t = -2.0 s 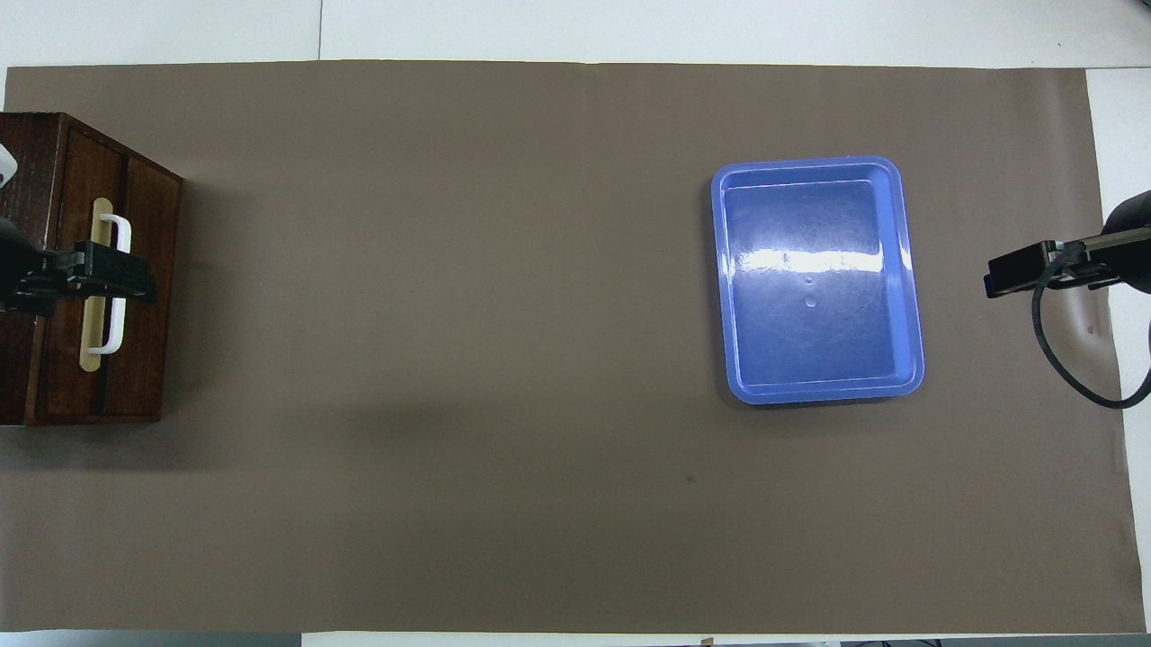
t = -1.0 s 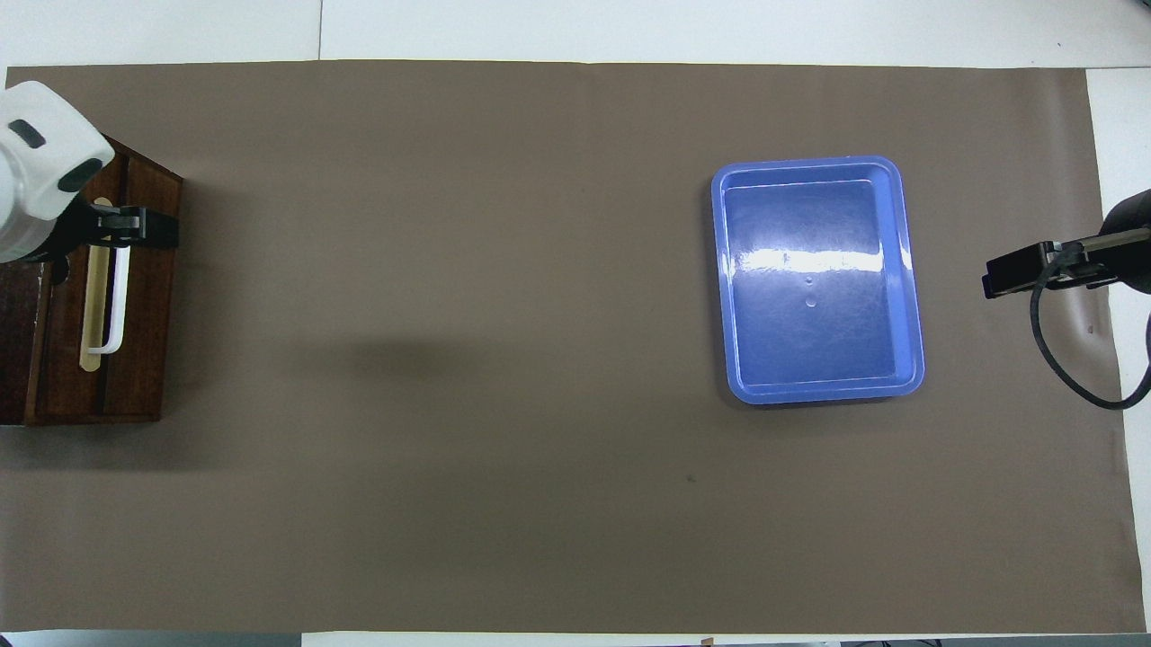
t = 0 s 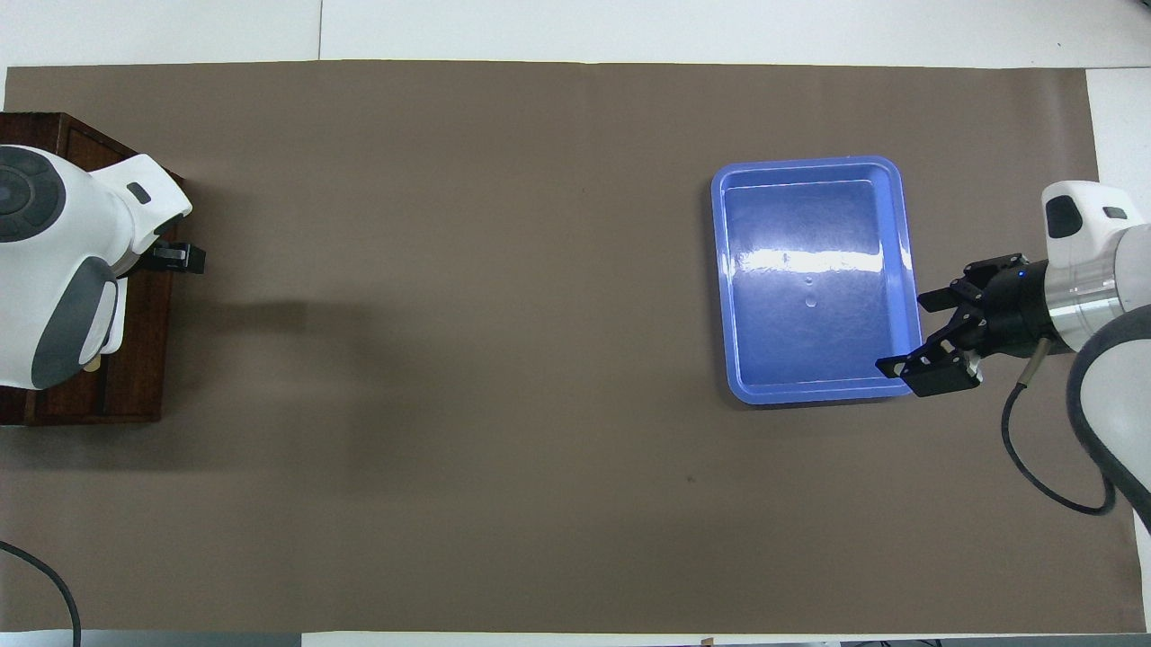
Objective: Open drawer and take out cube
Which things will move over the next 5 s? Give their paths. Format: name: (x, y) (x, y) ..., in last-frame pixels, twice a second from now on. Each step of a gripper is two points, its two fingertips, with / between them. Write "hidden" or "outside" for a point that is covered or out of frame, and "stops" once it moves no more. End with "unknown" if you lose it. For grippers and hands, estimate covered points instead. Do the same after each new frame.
wooden drawer with white handle: (79, 277) (87, 276) (112, 275) (127, 274) (135, 273) stops
robot's left gripper: (182, 262)/(98, 252) (221, 264)/(141, 255) (294, 262)/(218, 254) (319, 259)/(244, 256) (329, 257)/(254, 257) (340, 258)/(266, 258) (341, 232)/(263, 242) (192, 199)/(110, 238) (134, 230)/(80, 291) (150, 229)/(110, 293) (168, 237)/(130, 299)
robot's right gripper: (923, 305)/(884, 365) (830, 302)/(822, 369) (720, 313)/(724, 385) (621, 334)/(633, 406) (534, 327)/(549, 399) (479, 316)/(494, 388) (451, 302)/(465, 372) (451, 296)/(466, 367) (454, 292)/(467, 363) (450, 280)/(462, 352) (451, 272)/(460, 344)

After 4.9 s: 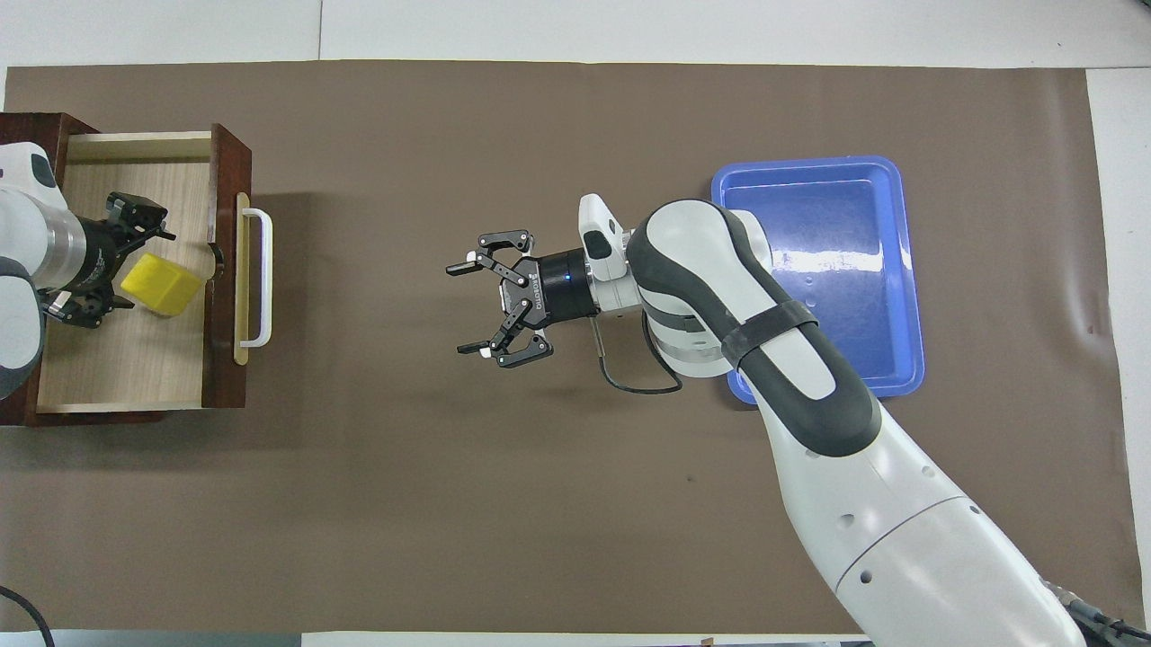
yellow cube: (164, 284) (164, 282) (141, 277) (175, 257) (273, 250) (358, 272) (393, 288) (406, 304) (406, 304) (405, 298) (402, 295)
robot's left gripper: (167, 236)/(129, 298) (164, 251)/(141, 287) (145, 247)/(120, 284) (150, 224)/(126, 270) (253, 227)/(257, 274) (337, 252)/(343, 297) (368, 268)/(376, 312) (381, 285)/(388, 329) stops
robot's right gripper: (450, 274)/(460, 346) (447, 269)/(456, 341) (446, 266)/(455, 338) (445, 261)/(453, 334) (436, 261)/(444, 334) (406, 283)/(414, 356) (405, 284)/(412, 357) (409, 254)/(414, 328) (406, 256)/(412, 330) (396, 271)/(400, 328) (393, 278)/(397, 322)

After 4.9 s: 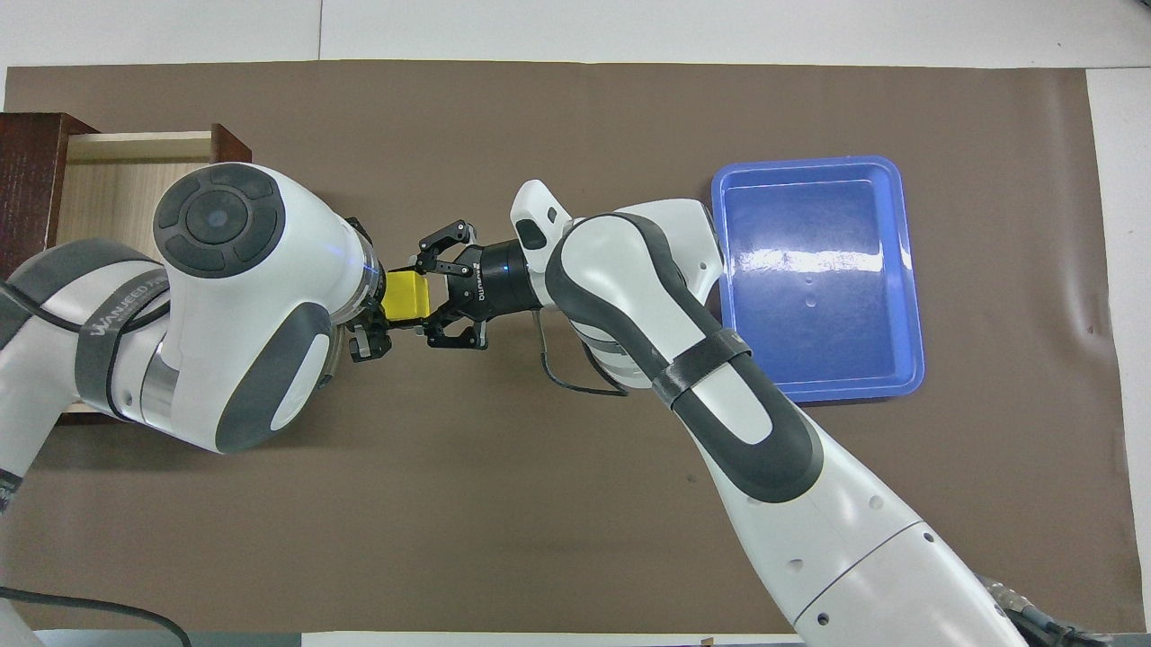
wooden drawer with white handle: (144, 271) (144, 271) (144, 271) (144, 271) (135, 271) (97, 276) (85, 277) stops
yellow cube: (401, 297) (408, 287) (421, 272) (568, 235) (695, 220) (771, 221) (770, 216) stops
robot's left gripper: (376, 279)/(385, 322) (374, 271)/(385, 327) (313, 246)/(321, 321) (268, 245)/(269, 318) (230, 240)/(228, 312) (137, 242)/(131, 316) (85, 244)/(80, 318) (83, 209)/(57, 288) (171, 255)/(94, 307) (161, 279)/(72, 305) (159, 288)/(68, 301)
robot's right gripper: (393, 278)/(397, 323) (398, 272)/(401, 316) (414, 254)/(416, 299) (554, 220)/(562, 262) (688, 202)/(695, 241) (764, 204)/(769, 243) (755, 203)/(759, 240) (753, 196)/(755, 232) (756, 189)/(759, 247) (758, 181)/(761, 243) (785, 154)/(784, 220)

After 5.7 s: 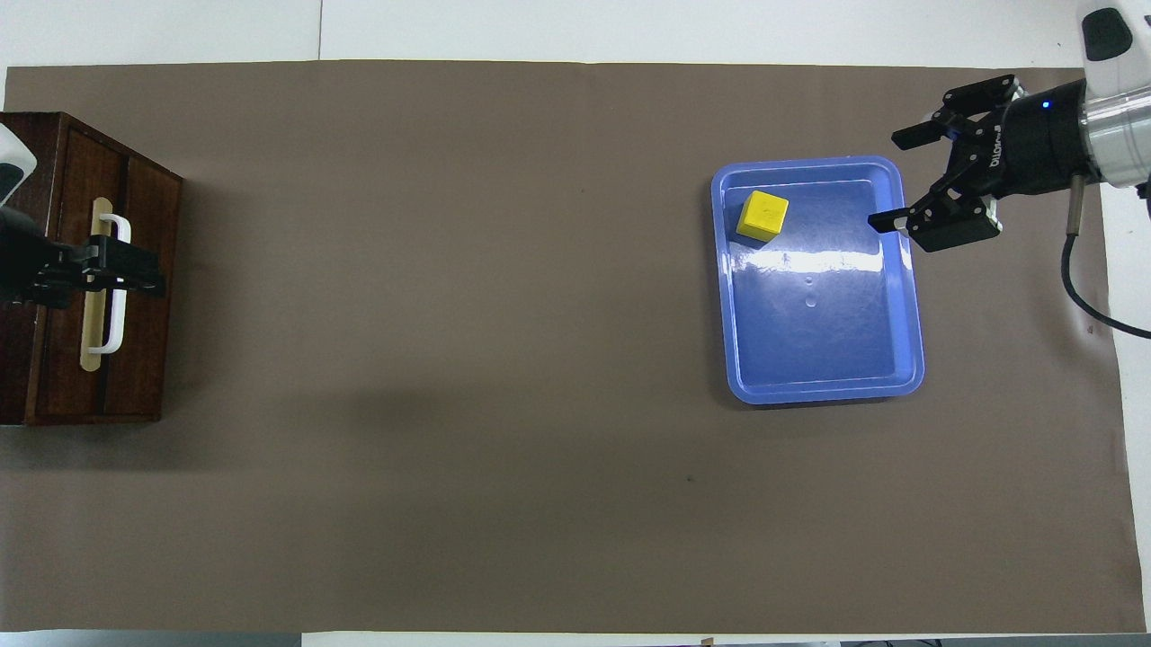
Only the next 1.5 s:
robot's right gripper: (898, 144)/(874, 220) (1018, 202)/(959, 275) (1121, 288)/(1016, 310) (1088, 277)/(991, 286)

